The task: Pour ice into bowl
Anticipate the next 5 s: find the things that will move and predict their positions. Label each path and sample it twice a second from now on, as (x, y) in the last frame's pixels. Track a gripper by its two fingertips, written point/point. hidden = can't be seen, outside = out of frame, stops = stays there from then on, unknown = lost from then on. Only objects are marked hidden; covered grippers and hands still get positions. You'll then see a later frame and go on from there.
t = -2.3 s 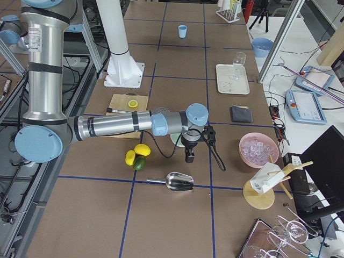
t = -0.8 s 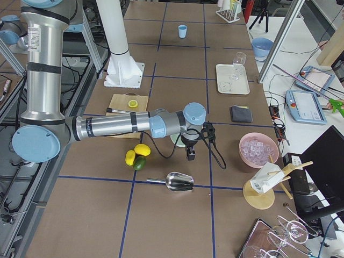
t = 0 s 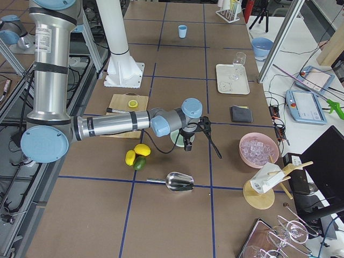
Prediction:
light green bowl: (182, 137) (182, 137) (182, 137) (183, 114) (184, 83) (183, 74) (183, 66) stops
robot's left gripper: (189, 0)/(184, 1) (189, 0)/(184, 1) (189, 0)/(184, 1) (189, 0)/(184, 1) outside/(184, 1) outside/(182, 0) (187, 0)/(182, 0) (189, 5)/(185, 7) (186, 11)/(183, 13) (183, 14)/(181, 16) (178, 19)/(177, 23)
robot's right gripper: (183, 132)/(186, 148) (184, 138)/(185, 152) (184, 144)/(184, 150) (184, 129)/(184, 130) (182, 90)/(182, 91) (181, 71)/(180, 72) (180, 67)/(178, 70) (189, 53)/(183, 63) (199, 58)/(192, 69) (197, 61)/(190, 72) (197, 62)/(190, 73)

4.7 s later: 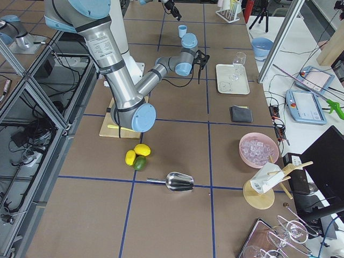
robot's left gripper: (181, 17)/(179, 20) (177, 20)/(176, 25) (176, 23)/(174, 28) (176, 26)/(175, 31) (178, 26)/(177, 31) (181, 26)/(180, 32) (183, 27)/(182, 33) (186, 29)/(186, 35) (188, 29)/(188, 34) (190, 30)/(189, 35) (190, 34)/(187, 40)

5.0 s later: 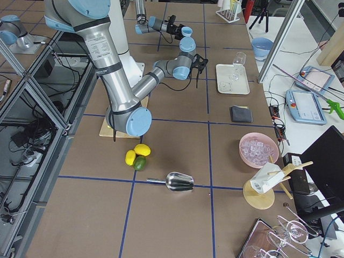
light blue cup: (186, 32) (182, 42) (179, 49) (181, 50) (183, 52) (183, 52) (183, 47) (183, 41) (183, 36) (183, 31) (184, 29)
robot's left gripper: (190, 33)/(188, 39) (186, 40)/(183, 48) (186, 47)/(182, 54) (188, 50)/(184, 55) (189, 49)/(185, 52) (189, 48)/(185, 52) (189, 46)/(184, 53) (187, 38)/(184, 46) (184, 36)/(184, 42) (184, 32)/(185, 37) (186, 21)/(187, 25)
robot's right gripper: (195, 65)/(188, 76) (195, 69)/(188, 79) stops

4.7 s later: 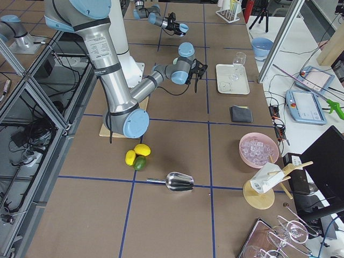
robot's left gripper: (185, 27)/(185, 31) (187, 21)/(187, 26) (187, 25)/(187, 30) (187, 26)/(187, 30) (186, 26)/(187, 30) (185, 27)/(185, 32) (182, 26)/(182, 32) (180, 27)/(178, 32) (177, 25)/(174, 30) (173, 24)/(167, 29) (173, 19)/(166, 24)

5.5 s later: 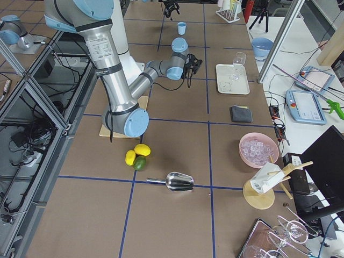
light green bowl: (183, 64) (183, 64) (183, 64) (183, 64) (183, 65) (183, 68) (184, 71) (182, 86) (179, 114) (177, 129) (177, 133)
robot's left gripper: (178, 14)/(172, 19) (192, 8)/(186, 14) (196, 2)/(193, 6) (192, 2)/(193, 4) (191, 1)/(191, 3) stops
robot's right gripper: (192, 66)/(185, 76) (191, 66)/(184, 77) (187, 65)/(180, 76) (182, 62)/(176, 72) (181, 63)/(176, 71) (177, 70)/(176, 73) (180, 72)/(180, 72) (179, 93)/(179, 93) (177, 125)/(177, 126) (176, 142)/(176, 143) (176, 140)/(176, 146)

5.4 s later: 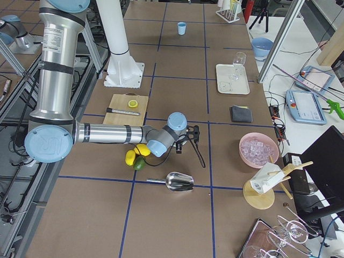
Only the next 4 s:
robot's left gripper: (189, 1)/(189, 3) (189, 1)/(189, 3) (191, 3)/(190, 7) outside/(192, 3) outside outside outside stops
robot's right gripper: (180, 136)/(180, 149) (190, 135)/(187, 151) (192, 149)/(191, 167) (189, 162)/(191, 181) (187, 160)/(189, 178) (185, 160)/(187, 179) stops

